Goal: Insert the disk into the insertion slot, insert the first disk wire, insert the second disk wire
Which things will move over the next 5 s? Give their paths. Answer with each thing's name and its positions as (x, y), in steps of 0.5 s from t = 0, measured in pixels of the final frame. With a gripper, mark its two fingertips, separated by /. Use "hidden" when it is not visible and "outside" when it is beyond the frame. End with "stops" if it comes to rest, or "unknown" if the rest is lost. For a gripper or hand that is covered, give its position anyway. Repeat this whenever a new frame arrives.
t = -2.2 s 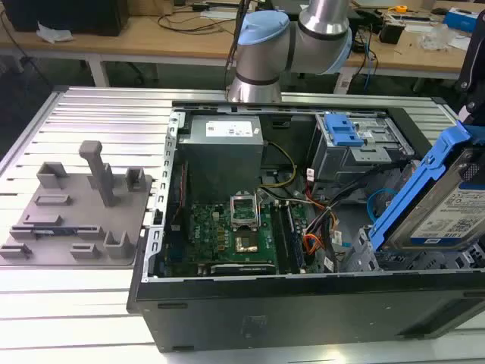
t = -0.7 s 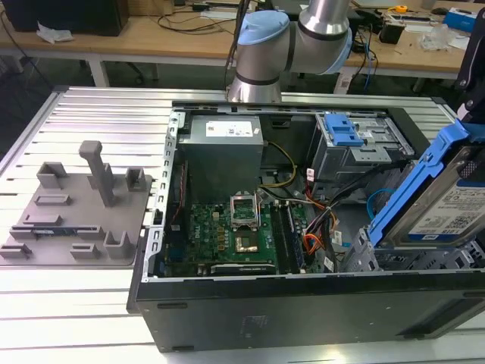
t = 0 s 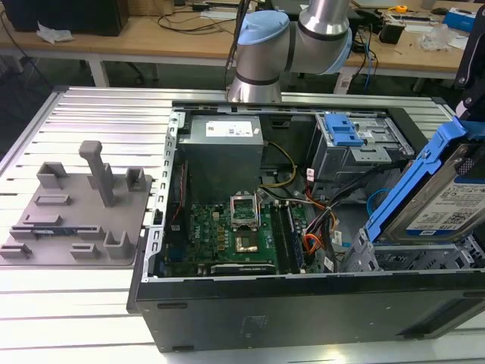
hard disk in blue caddy: (445, 187) (450, 187) (453, 187) (454, 186) (454, 185) (453, 184) (450, 181) (448, 178) (445, 175) stops
gripper: (454, 150)/(472, 173) (458, 150)/(476, 173) (463, 150)/(482, 173) (463, 150)/(481, 173) (462, 148)/(481, 171) (462, 146)/(480, 169) (459, 143)/(477, 165) (455, 141)/(472, 162) (450, 139)/(466, 159) (445, 138)/(460, 158) (443, 140)/(458, 159)

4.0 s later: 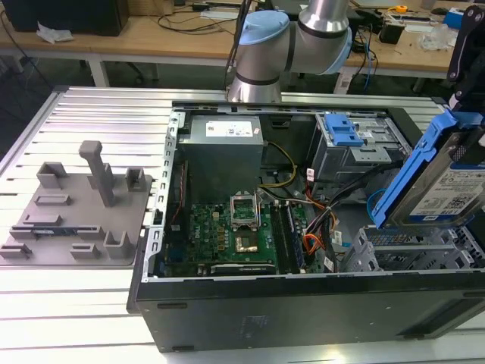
hard disk in blue caddy: (445, 175) (443, 176) (442, 176) (440, 176) (439, 177) (438, 177) (437, 179) (436, 181) (436, 184) (436, 186) (436, 188)
gripper: (450, 139)/(466, 159) (445, 138)/(460, 158) (443, 140)/(458, 159) (443, 142)/(457, 161) (442, 143)/(456, 162) (441, 144)/(455, 164) (439, 147)/(454, 166) (439, 149)/(453, 168) (439, 151)/(453, 170) (439, 153)/(453, 172) (438, 156)/(452, 176)

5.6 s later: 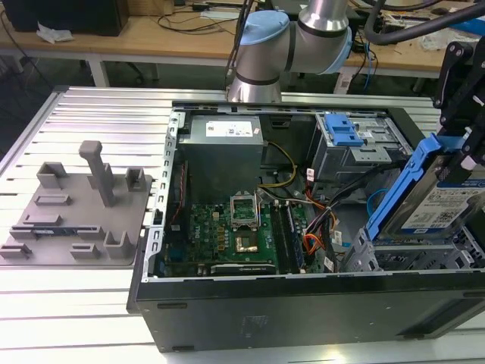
hard disk in blue caddy: (434, 191) (432, 196) (430, 201) (428, 205) (416, 222) (402, 242) (391, 259) stops
gripper: (436, 160)/(450, 180) (433, 163)/(447, 183) (430, 169)/(443, 188) (425, 174)/(438, 194) (421, 181)/(432, 201) (418, 184)/(430, 205) (415, 178)/(435, 211) (415, 178)/(435, 211) (415, 178)/(435, 211) (415, 178)/(435, 211) (405, 163)/(424, 192)

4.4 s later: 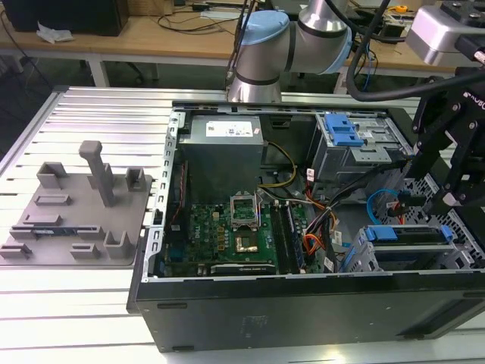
gripper: (415, 178)/(435, 211) (407, 166)/(426, 196) (400, 155)/(418, 182) (395, 146)/(412, 172) (397, 151)/(416, 176) (402, 159)/(424, 181) (408, 163)/(433, 182) (408, 164)/(433, 182) (406, 160)/(430, 178) (397, 147)/(420, 162) (393, 141)/(414, 154)

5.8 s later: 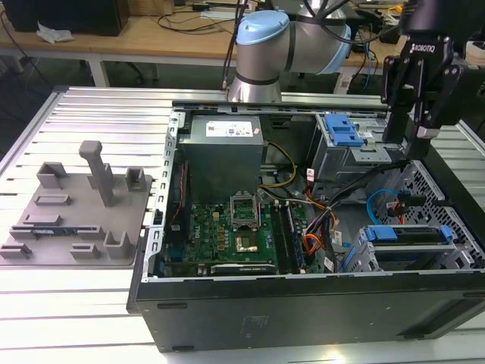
gripper: (393, 144)/(414, 157) (389, 154)/(409, 168) (388, 160)/(407, 175) (397, 165)/(417, 180) (406, 168)/(428, 183) (413, 172)/(435, 187) (414, 179)/(436, 194) (413, 184)/(435, 200) (412, 189)/(434, 205) stops

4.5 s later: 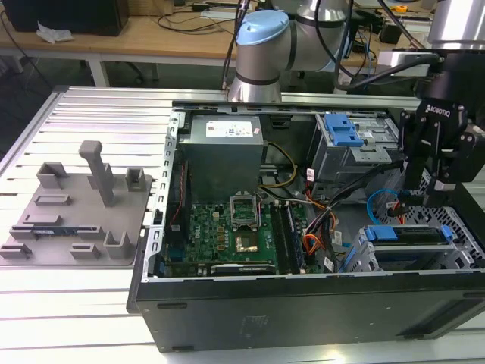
gripper: (411, 189)/(433, 205) (412, 190)/(433, 206) (414, 191)/(435, 207) (412, 191)/(432, 206) (410, 189)/(430, 204) (410, 190)/(423, 200) (408, 190)/(419, 199) stops

